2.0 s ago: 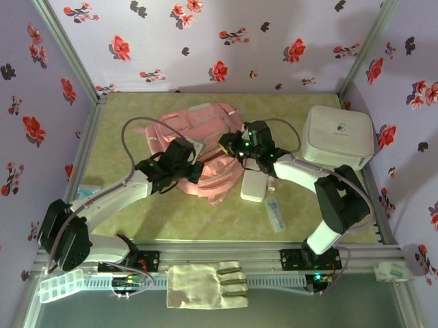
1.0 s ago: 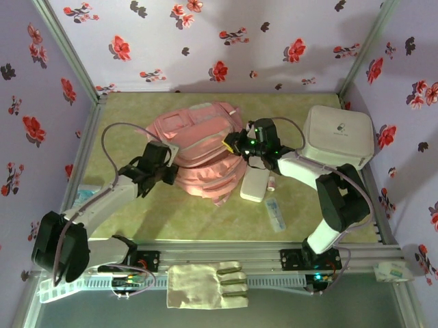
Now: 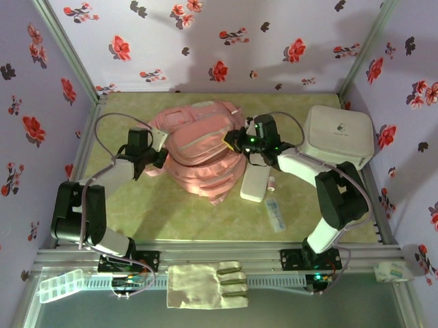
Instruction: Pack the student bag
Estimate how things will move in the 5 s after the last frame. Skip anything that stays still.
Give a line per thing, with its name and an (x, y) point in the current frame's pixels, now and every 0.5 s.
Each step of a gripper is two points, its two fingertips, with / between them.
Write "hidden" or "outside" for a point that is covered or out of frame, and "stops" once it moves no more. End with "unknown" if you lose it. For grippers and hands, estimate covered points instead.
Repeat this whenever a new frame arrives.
white pencil case: (255, 176) (255, 176) (255, 176) (255, 176) (255, 176) (255, 176) (256, 176) (256, 174) (257, 165) (271, 151) (273, 153)
robot's left gripper: (163, 150)/(164, 150) (134, 137)/(150, 138) (125, 141)/(146, 133) (125, 143)/(147, 134) (126, 144)/(148, 136) (127, 144)/(149, 136) (127, 145)/(149, 136) (128, 145)/(149, 137) (130, 148)/(152, 139) (166, 146)/(188, 146) (202, 144)/(213, 154)
robot's right gripper: (224, 139)/(225, 140) (217, 134)/(219, 137) (224, 139)/(235, 150) (253, 168)/(276, 175) (246, 184)/(270, 190) (244, 183)/(267, 189) (243, 182)/(266, 188) (243, 186)/(266, 192) (243, 178)/(264, 184) (257, 158)/(278, 167) (260, 164)/(279, 173)

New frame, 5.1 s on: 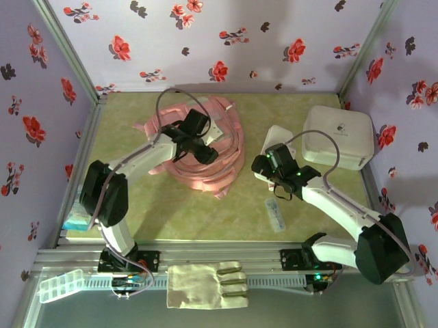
white pencil case: (273, 154) (271, 155) (270, 155) (261, 156) (242, 150) (220, 141) (209, 134) (202, 133) (197, 134) (196, 134) hidden
robot's left gripper: (204, 145)/(213, 155) (209, 151)/(215, 160) (212, 153)/(213, 154) (206, 130)/(206, 130) (205, 119)/(205, 119) (202, 113)/(202, 113) (197, 109)/(197, 109) (198, 109)/(198, 109) (200, 112)/(200, 112) stops
robot's right gripper: (259, 164)/(279, 173) (257, 164)/(276, 173) (256, 163)/(275, 172) (251, 164)/(269, 173) (221, 159)/(239, 165) (205, 149)/(223, 156) (197, 135)/(213, 145) (200, 133)/(215, 144) (204, 143)/(216, 150) (199, 149)/(207, 154) (195, 136)/(201, 141)

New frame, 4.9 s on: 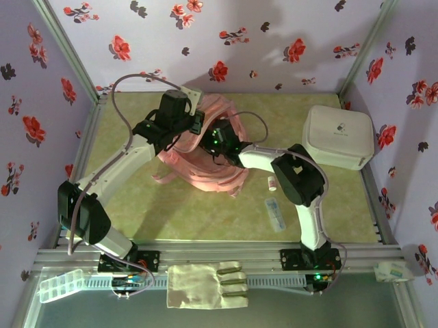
pink backpack: (203, 143) (203, 143) (202, 143) (201, 143) (201, 143) (201, 143) (193, 136) (190, 134) (195, 134) (200, 134) (200, 134)
robot's left gripper: (200, 113)/(200, 113) (201, 114)/(201, 114) (197, 120)/(211, 121) (157, 146)/(171, 138) (166, 154)/(173, 147) (174, 150)/(175, 148) (170, 146)/(171, 145) (169, 146)/(170, 145) (180, 148)/(180, 147) stops
robot's right gripper: (195, 137)/(201, 141) (212, 135)/(220, 144) (246, 139)/(256, 150) (234, 155)/(247, 164) (223, 157)/(235, 164) (223, 157)/(233, 163) (217, 141)/(227, 145) (225, 138)/(239, 141) (192, 165)/(203, 165) (185, 162)/(191, 163) (185, 159)/(190, 159)

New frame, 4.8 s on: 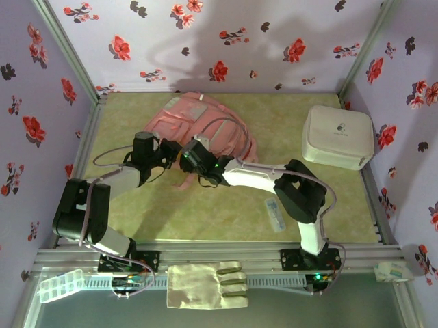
robot's right gripper: (185, 159)/(191, 160) (186, 158)/(191, 158) (187, 157)/(191, 157) (196, 160)/(198, 160) (210, 165)/(215, 165) (207, 166)/(214, 166) (206, 165)/(212, 164) (208, 164)/(209, 163) (221, 163)/(223, 163) stops

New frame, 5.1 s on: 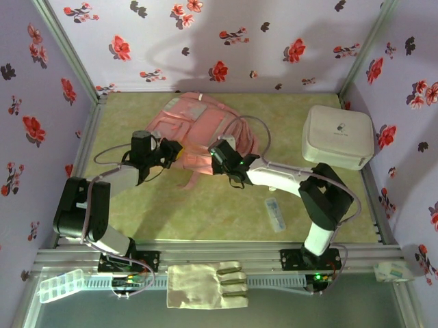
pink backpack: (201, 134) (201, 134) (200, 135) (198, 135) (195, 136) (194, 138) (193, 139) (193, 139) (193, 139) (193, 140) (195, 142)
robot's left gripper: (183, 148)/(183, 147) (182, 149)/(183, 148) (180, 149)/(181, 148) (179, 149)/(179, 148) (172, 142)/(173, 141) (161, 141)/(167, 135) (167, 158)/(171, 151) (173, 156)/(176, 150) (173, 153)/(174, 153) (173, 153)/(173, 153) (159, 146)/(162, 143)
robot's right gripper: (221, 160)/(223, 160) (229, 158)/(232, 158) (225, 162)/(229, 161) (233, 157)/(234, 157) (209, 164)/(210, 164) (189, 168)/(189, 168) (184, 165)/(184, 165) (184, 165)/(184, 165) (193, 165)/(193, 165) (226, 155)/(226, 155) (199, 170)/(200, 170)

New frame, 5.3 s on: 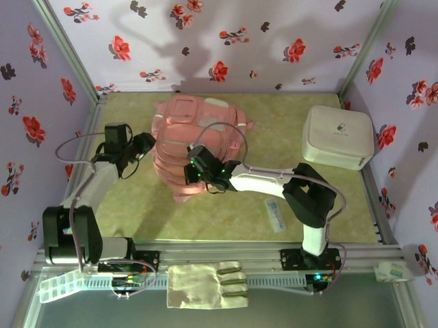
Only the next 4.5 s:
robot's left gripper: (147, 147)/(153, 140) (162, 164)/(167, 156) (166, 162)/(167, 158) (166, 159)/(166, 159) (164, 158)/(164, 158) (162, 162)/(162, 161) (161, 163)/(164, 161) (182, 161)/(194, 163) (200, 151)/(209, 161) (209, 154)/(209, 154)
robot's right gripper: (187, 171)/(188, 171) (184, 169)/(184, 169) (184, 169)/(185, 169) (204, 169)/(204, 169) (222, 161)/(223, 161) (230, 150)/(230, 150) (230, 145)/(230, 145) (232, 145)/(232, 145) stops

